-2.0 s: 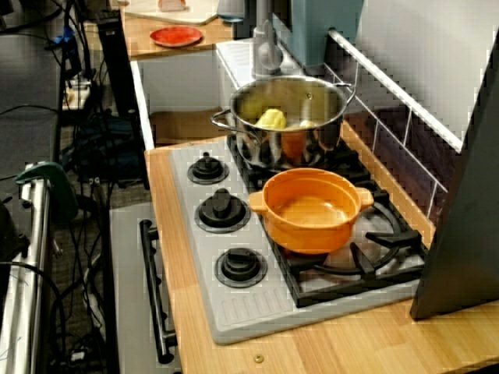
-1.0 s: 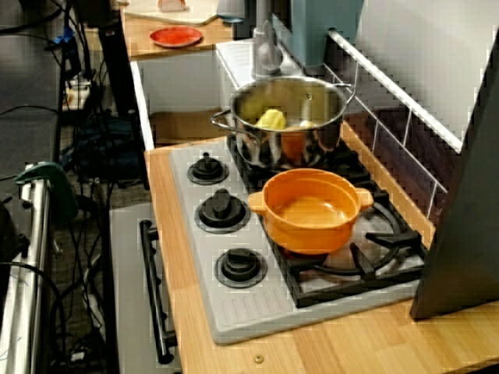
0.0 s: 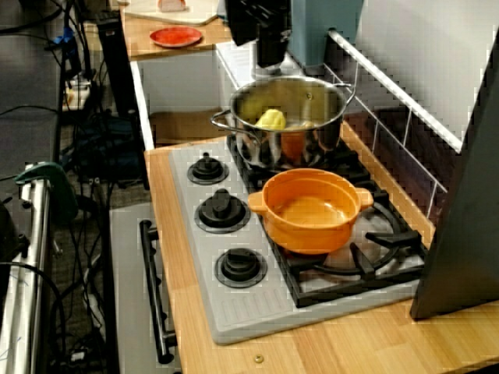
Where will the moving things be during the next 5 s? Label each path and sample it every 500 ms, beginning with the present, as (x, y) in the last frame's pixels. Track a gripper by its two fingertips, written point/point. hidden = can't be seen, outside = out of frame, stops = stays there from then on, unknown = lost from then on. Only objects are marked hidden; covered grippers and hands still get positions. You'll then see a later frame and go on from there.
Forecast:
black robot gripper: (243, 43)/(269, 65) (261, 59)/(288, 76) (267, 78)/(297, 92) (259, 86)/(294, 97) (249, 85)/(289, 90) (254, 91)/(296, 95) (262, 105)/(306, 108) (267, 118)/(312, 122) (266, 125)/(310, 129) (262, 125)/(307, 129) (261, 127)/(306, 130)

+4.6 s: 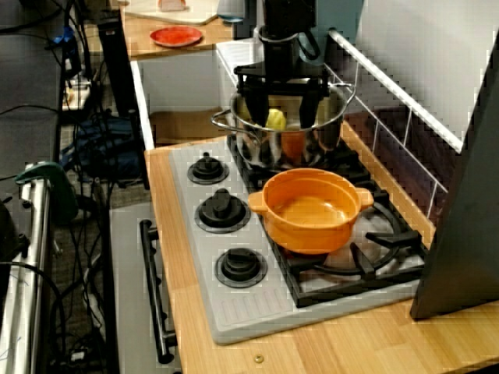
black robot gripper: (261, 125)/(306, 129) (261, 127)/(306, 130) (260, 129)/(306, 131) (261, 131)/(307, 134) (262, 133)/(307, 135) (263, 132)/(308, 134) (269, 130)/(305, 132) (276, 129)/(291, 131) (268, 123)/(276, 124) (260, 110)/(269, 112) (251, 101)/(270, 106)

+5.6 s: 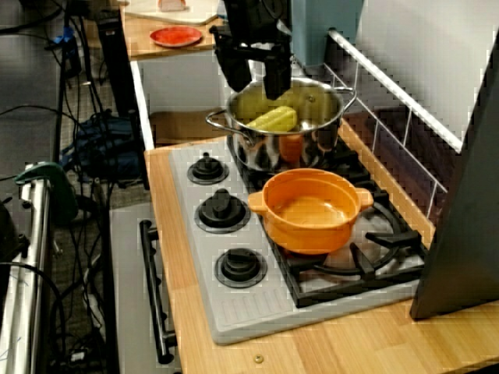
black robot gripper: (239, 89)/(274, 98) (250, 77)/(279, 90) (257, 93)/(282, 111) (263, 118)/(286, 143) (271, 150)/(293, 182) (293, 170)/(314, 206) (308, 186)/(329, 226) (308, 191)/(329, 232) (306, 193)/(328, 233) (299, 193)/(320, 233) (291, 198)/(310, 237)

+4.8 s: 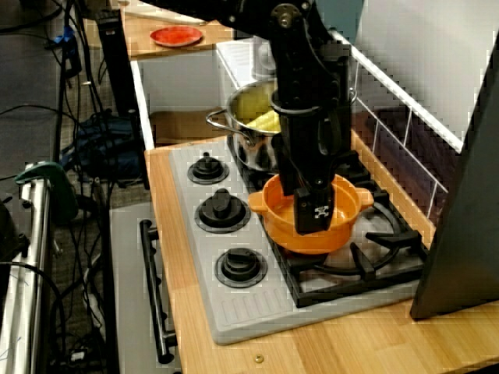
orange two-handled pot: (310, 210) (310, 210) (310, 210) (310, 210) (306, 209) (300, 207) (294, 192) (289, 174) (290, 161) (291, 153) (292, 147)
black robot gripper: (292, 193)/(311, 232) (292, 204)/(312, 243) (302, 208)/(322, 249) (307, 213)/(328, 253) (308, 223)/(322, 251) (308, 235)/(314, 248) (303, 220)/(308, 229) (299, 198)/(303, 208) (300, 182)/(304, 192) (301, 174)/(305, 184) (303, 166)/(308, 177)

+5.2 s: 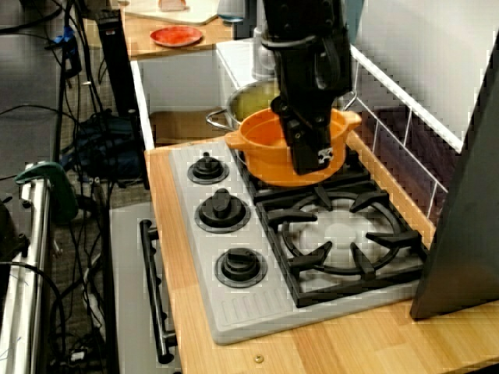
orange two-handled pot: (293, 145) (296, 144) (300, 150) (307, 175) (310, 199) (313, 212) stops
black robot gripper: (304, 164)/(309, 174) (307, 163)/(311, 173) (311, 169)/(316, 179) (317, 199)/(322, 210) (320, 229)/(325, 240) (325, 242)/(329, 252) (317, 218)/(329, 243) (303, 185)/(324, 223) (284, 146)/(305, 178) (260, 110)/(283, 137) (257, 96)/(281, 119)

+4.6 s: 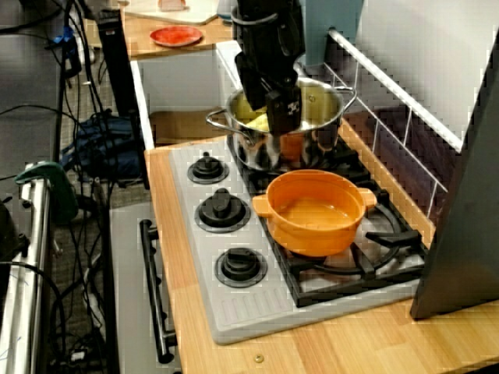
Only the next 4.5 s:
black robot gripper: (259, 108)/(282, 133) (257, 93)/(280, 116) (260, 88)/(282, 109) (264, 95)/(286, 116) (268, 96)/(291, 116) (270, 93)/(294, 112) (258, 91)/(281, 109) (248, 72)/(271, 88) (244, 66)/(267, 81) (246, 68)/(270, 83)

